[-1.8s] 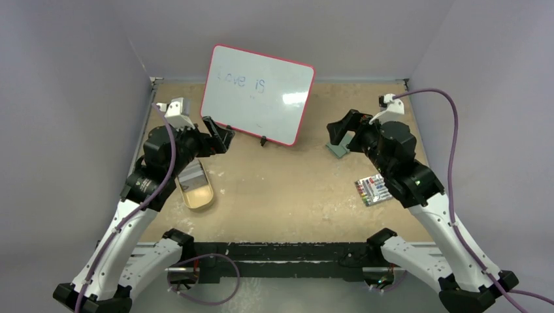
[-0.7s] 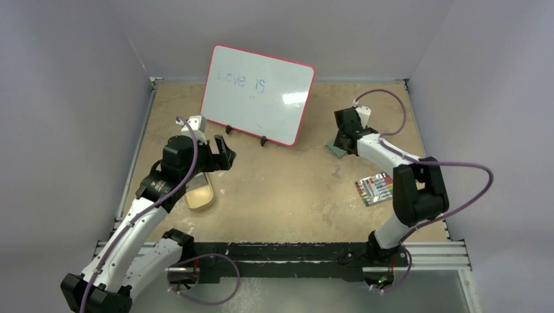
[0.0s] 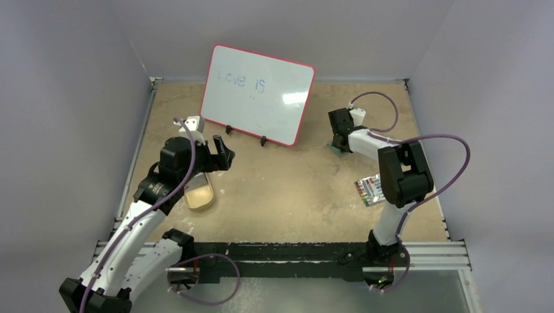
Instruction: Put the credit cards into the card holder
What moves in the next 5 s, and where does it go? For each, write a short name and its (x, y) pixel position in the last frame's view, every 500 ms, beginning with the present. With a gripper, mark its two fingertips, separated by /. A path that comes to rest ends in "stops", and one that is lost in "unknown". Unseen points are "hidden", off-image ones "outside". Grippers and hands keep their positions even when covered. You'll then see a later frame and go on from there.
green card holder: (340, 145) (341, 145) (342, 144) (336, 151) (301, 168) (269, 168) (260, 168) (260, 172) (258, 170) (259, 171) (263, 179)
robot's left gripper: (210, 153)/(233, 153) (208, 152)/(232, 152) (206, 153)/(230, 152) (202, 153)/(226, 152) (217, 158)/(235, 156) (239, 162)/(254, 158) (253, 163)/(254, 162) (253, 167)/(254, 167) (255, 165)/(256, 165) (257, 164)/(257, 164) (250, 172)/(255, 169)
robot's right gripper: (343, 144)/(350, 146) (344, 143)/(352, 145) (347, 142)/(351, 144) (348, 151)/(348, 151) (307, 171)/(307, 171) (268, 166)/(268, 166) (264, 165)/(264, 165) (270, 168)/(270, 168) (259, 171)/(266, 170) (266, 169)/(266, 169) (278, 176)/(278, 176)

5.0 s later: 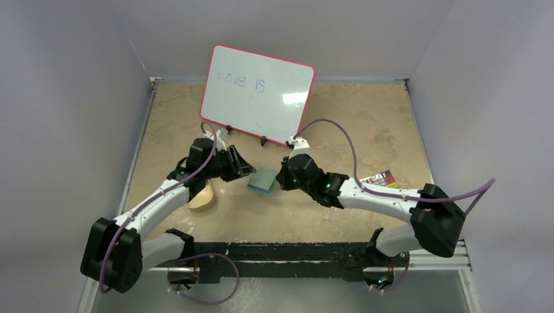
green card holder: (263, 180) (261, 196) (265, 196) (269, 195) (271, 195) (273, 194) (275, 194) (277, 193) (278, 189) stops
robot's left gripper: (249, 172)/(255, 170) (237, 176)/(248, 172) (238, 177)/(249, 173) (242, 180)/(253, 175) (249, 184)/(258, 180) (250, 189)/(258, 185) (255, 189)/(262, 186) (263, 188)/(264, 187) (269, 170)/(270, 169) (269, 176)/(270, 176) (271, 176)/(272, 176)
robot's right gripper: (277, 176)/(277, 176) (269, 184)/(269, 184) (266, 176)/(266, 176) (291, 178)/(291, 178) (298, 182)/(298, 182) (301, 183)/(301, 183) (303, 183)/(303, 183) (303, 185)/(307, 186) (275, 176)/(282, 176) (263, 179)/(270, 179) (272, 182)/(277, 182)

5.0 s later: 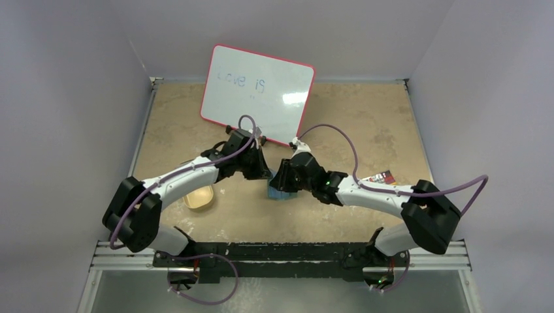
robot's left gripper: (271, 176)/(272, 176) (272, 184)/(273, 184) (272, 184)/(273, 184) (271, 181)/(274, 180) (219, 151)/(229, 149) (201, 155)/(215, 165) (195, 162)/(205, 177) (189, 164)/(200, 180) (190, 165)/(198, 178) (191, 165)/(195, 171) (194, 167)/(194, 168)
robot's right gripper: (272, 182)/(277, 182) (279, 187)/(287, 187) (284, 185)/(294, 186) (282, 187)/(295, 188) (281, 188)/(295, 188) (281, 189)/(294, 188) stops

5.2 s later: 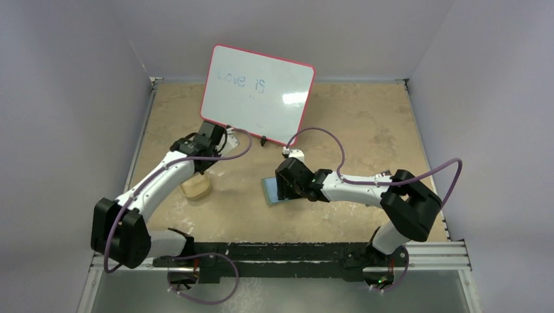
silver credit card: hidden hidden (257, 156) (268, 172) (280, 179) (282, 182) (290, 182) (293, 181) (296, 180) stops
robot's left gripper: (196, 163)/(196, 163) (218, 140)/(219, 141) (246, 145)/(247, 145) (258, 170)/(258, 169) (272, 173)/(273, 173) (274, 178)/(275, 177) (268, 178)/(273, 177) (261, 187)/(266, 186) (262, 187)/(268, 185) (269, 184)/(274, 183) (272, 184)/(273, 184)
robot's right gripper: (279, 193)/(292, 191) (273, 194)/(286, 191) (279, 185)/(291, 184) (281, 183)/(291, 182) (281, 182)/(290, 181) (284, 181)/(286, 181) (291, 185)/(291, 185) (295, 182)/(295, 182) (300, 181)/(300, 181) stops

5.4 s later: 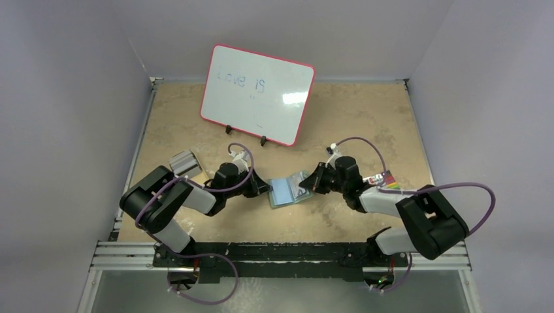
silver credit card: (298, 186) (295, 187) (295, 188) (295, 188) (294, 188) (292, 188) (292, 191) (289, 192) (283, 193) stops
robot's right gripper: (300, 183)/(300, 183) (297, 185)/(297, 185) (297, 187)/(297, 187) (296, 188)/(296, 188) (295, 191)/(295, 191) (292, 191)/(292, 191) (293, 185)/(298, 187) (289, 187)/(295, 187) (284, 190)/(288, 190) (282, 190)/(287, 190) (291, 188)/(294, 188)

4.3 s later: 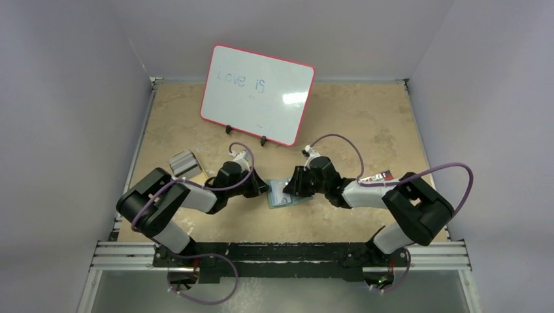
robot's left gripper: (271, 188)/(271, 188) (273, 190)/(274, 190) (280, 186)/(283, 184) (286, 186)/(288, 186) (281, 186)/(282, 186) (280, 186)/(284, 186) (283, 185)/(284, 185) (281, 185)/(282, 185) (277, 186)/(278, 186) stops
robot's right gripper: (283, 190)/(288, 190) (287, 189)/(291, 189) (292, 191)/(296, 191) (299, 187)/(302, 187) (300, 190)/(303, 190) (294, 188)/(297, 188) (293, 188)/(296, 188) (287, 189)/(290, 189) (287, 189)/(291, 189) (279, 186)/(290, 186) (275, 191)/(286, 191)

